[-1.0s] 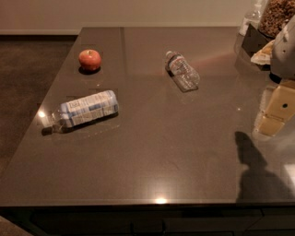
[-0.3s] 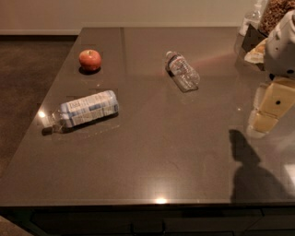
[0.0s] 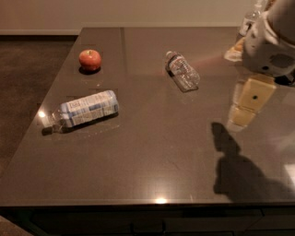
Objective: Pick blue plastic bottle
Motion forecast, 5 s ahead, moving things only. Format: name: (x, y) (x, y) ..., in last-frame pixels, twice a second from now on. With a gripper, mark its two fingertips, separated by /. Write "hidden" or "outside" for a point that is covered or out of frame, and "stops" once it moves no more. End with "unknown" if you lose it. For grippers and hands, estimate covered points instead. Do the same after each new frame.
blue-labeled plastic bottle: (83, 111) (83, 111) (83, 111) (83, 111) (83, 111) (83, 111) (83, 111) (83, 110) (82, 108) (77, 95) (73, 76)
robot gripper: (235, 129)/(227, 57) (199, 118)/(193, 53) (171, 113)/(164, 53) (146, 111)/(138, 55) (129, 114)/(121, 61) (116, 120)/(109, 70) (107, 124)/(101, 77) (101, 124)/(97, 84) (99, 117)/(96, 94) (100, 103)/(97, 81) (99, 86)/(95, 64)

